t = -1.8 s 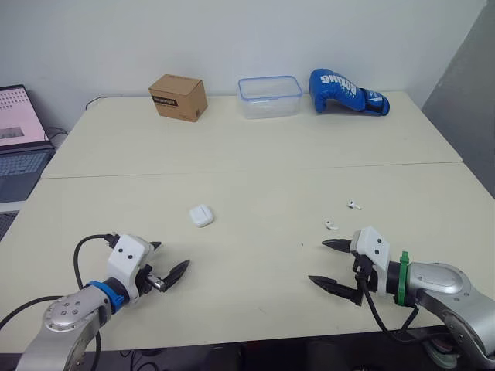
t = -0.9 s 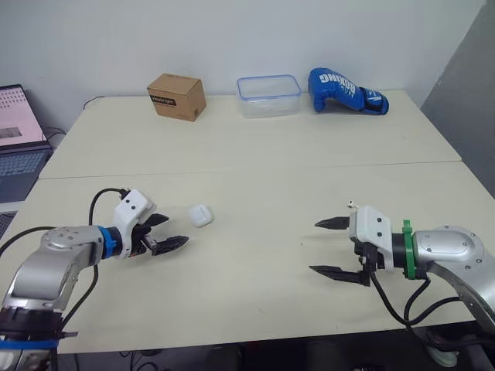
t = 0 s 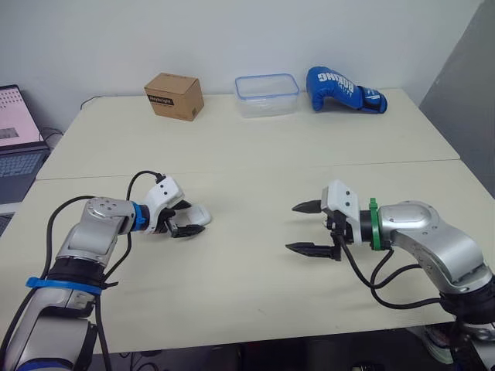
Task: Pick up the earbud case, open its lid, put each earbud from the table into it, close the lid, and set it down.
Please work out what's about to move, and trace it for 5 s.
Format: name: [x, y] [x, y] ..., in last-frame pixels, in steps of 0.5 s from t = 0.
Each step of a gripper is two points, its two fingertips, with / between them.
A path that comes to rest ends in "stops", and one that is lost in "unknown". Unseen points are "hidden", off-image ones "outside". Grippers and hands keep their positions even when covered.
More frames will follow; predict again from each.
white earbud case: [199, 215] [198, 217] [198, 217] [208, 205] [227, 192] [246, 186] [256, 186] [265, 186] [267, 185] [267, 187] [278, 193]
left gripper: [192, 206]/[206, 228] [192, 208]/[206, 227] [192, 209]/[206, 227] [203, 194]/[216, 216] [224, 179]/[235, 204] [243, 171]/[253, 200] [254, 170]/[258, 201] [265, 169]/[264, 203] [267, 169]/[267, 203] [265, 168]/[270, 206] [240, 187]/[250, 223]
right gripper: [292, 209]/[285, 246] [289, 204]/[281, 240] [288, 201]/[279, 236] [288, 194]/[280, 226] [285, 191]/[275, 219] [279, 194]/[267, 216] [274, 192]/[263, 210] [269, 191]/[258, 204] [267, 191]/[259, 202] [266, 192]/[260, 201] [279, 196]/[275, 207]

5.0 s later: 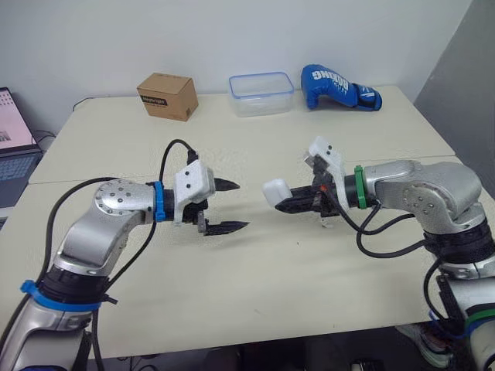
white earbud case: [278, 193] [276, 205] [274, 214] [270, 214] [266, 212] [265, 211] [263, 209] [258, 198] [261, 199] [265, 198] [266, 198]
left gripper: [240, 187]/[250, 223] [250, 197]/[256, 223] [258, 206]/[261, 225] [262, 206]/[265, 225] [264, 204]/[268, 222] [263, 203]/[268, 220] [259, 202]/[265, 217] [258, 194]/[264, 206] [260, 197]/[268, 207] [263, 196]/[270, 207] [264, 196]/[271, 207]
right gripper: [279, 196]/[275, 207] [280, 202]/[278, 216] [279, 207]/[279, 223] [275, 208]/[274, 223] [272, 207]/[271, 222] [272, 206]/[270, 221] [276, 195]/[275, 215] [288, 201]/[284, 220] [275, 179]/[267, 197] [274, 184]/[265, 201] [272, 186]/[264, 204]

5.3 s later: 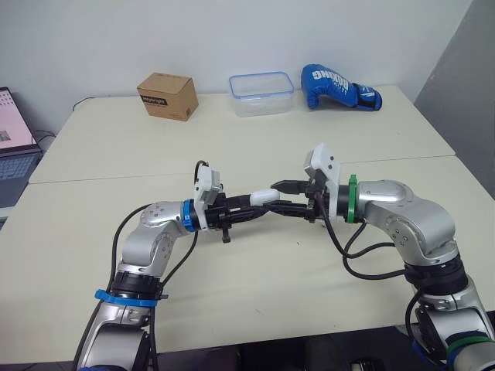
white earbud: [327, 224] [327, 224] [326, 224] [325, 223] [325, 223] [325, 223] [334, 232] [348, 245] [350, 246] [352, 247] hidden
right gripper: [270, 186]/[262, 204] [273, 177]/[265, 194] [297, 193]/[293, 210] [322, 209]/[321, 226] [322, 214]/[321, 227] [322, 218]/[322, 227] [332, 228]/[331, 236] [346, 241]/[347, 250] [347, 241]/[351, 253] [349, 240]/[356, 257] [350, 239]/[358, 259]

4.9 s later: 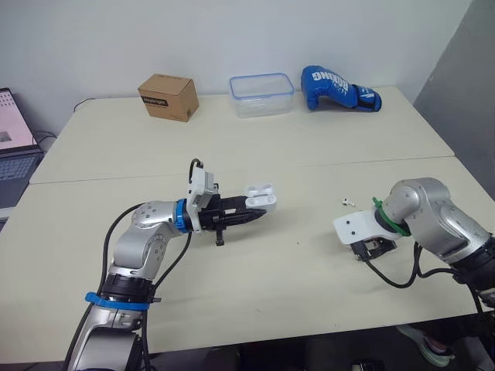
white earbud case: [261, 199] [261, 199] [261, 199] [261, 199] [261, 199] [260, 198] [260, 196] [261, 194] [263, 193] [265, 189] [269, 184]
white earbud: hidden hidden hidden hidden hidden [329, 239] [310, 222] [278, 194] [258, 180] stops
left gripper: [258, 199]/[267, 211] [259, 199]/[268, 211] [259, 199]/[268, 211] [259, 199]/[268, 212] [259, 199]/[268, 212] [257, 198]/[266, 210] [258, 196]/[267, 208] [260, 193]/[269, 206] [262, 191]/[270, 204] [263, 188]/[271, 200] [265, 184]/[272, 196]
right gripper: [350, 239]/[358, 259] [349, 239]/[356, 257] [350, 242]/[356, 257] [351, 245]/[355, 254] [351, 246]/[354, 253] [333, 238]/[335, 247] [307, 217]/[306, 227] [277, 189]/[272, 198] [259, 175]/[252, 182] stops

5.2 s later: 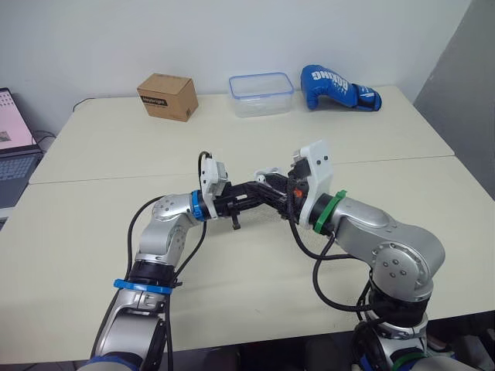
white earbud case: [270, 182] [268, 180] [263, 181] [258, 184] [255, 187] stops
white earbud: [261, 180] [262, 182] [257, 183] [250, 186] [247, 190] stops
white earbud: hidden hidden [349, 202] [349, 202] [349, 202] [348, 209] [348, 219] [347, 229] [347, 234] stops
left gripper: [265, 182]/[272, 194] [265, 181]/[274, 192] [261, 181]/[270, 193] [255, 184]/[265, 197] [252, 188]/[262, 200] stops
right gripper: [262, 175]/[253, 185] [268, 175]/[246, 195] [315, 172]/[300, 191] [348, 182]/[333, 199] [350, 194]/[336, 209] [349, 203]/[338, 216] [347, 213]/[341, 225] [344, 224]/[343, 234] [344, 228]/[346, 241] [345, 229]/[351, 245] [344, 228]/[352, 247]

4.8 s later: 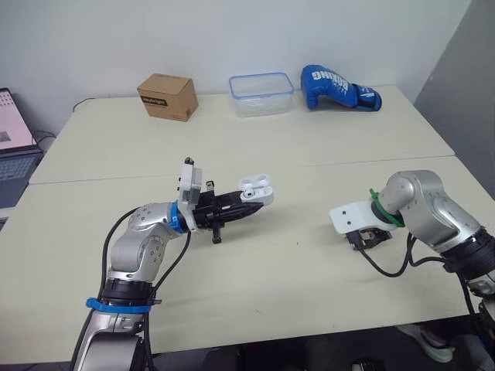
white earbud: [348, 237] hidden hidden hidden hidden hidden hidden [303, 220] [293, 173] [276, 172] [273, 175]
right gripper: [346, 229]/[353, 248] [343, 227]/[349, 247] [344, 230]/[350, 244] [344, 231]/[349, 244] [344, 232]/[349, 243] [344, 233]/[347, 242] [332, 229]/[333, 236] [302, 216]/[299, 224] [293, 169]/[286, 175] [277, 166]/[270, 174] [274, 169]/[267, 176]

